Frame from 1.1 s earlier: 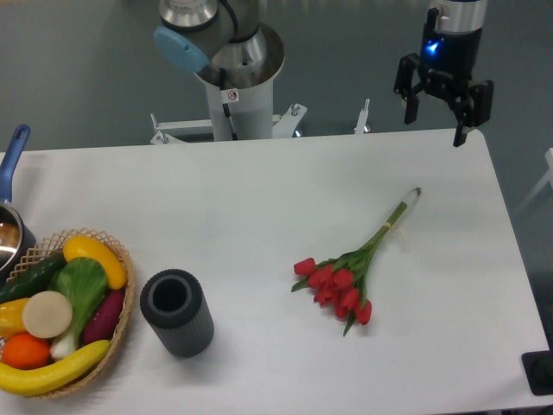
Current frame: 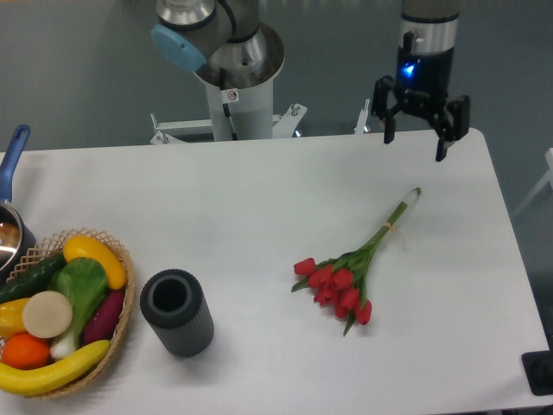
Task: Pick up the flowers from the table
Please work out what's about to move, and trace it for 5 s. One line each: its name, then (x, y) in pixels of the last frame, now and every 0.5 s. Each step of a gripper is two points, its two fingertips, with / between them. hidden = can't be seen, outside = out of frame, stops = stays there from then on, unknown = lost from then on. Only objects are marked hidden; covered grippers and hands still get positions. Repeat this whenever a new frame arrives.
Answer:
red tulip bouquet: (353, 265) (353, 265) (353, 265) (353, 265) (353, 265) (353, 265) (353, 265) (346, 262) (346, 263) (346, 262) (339, 255)
gripper: (436, 160)/(389, 145) (405, 196)/(357, 181) (392, 232)/(348, 214) (383, 246)/(342, 226) (384, 253)/(344, 232) (378, 256)/(340, 233) (376, 256)/(340, 234) (366, 252)/(350, 243) (363, 251)/(356, 246) (369, 249)/(361, 246) (359, 248)/(350, 244)

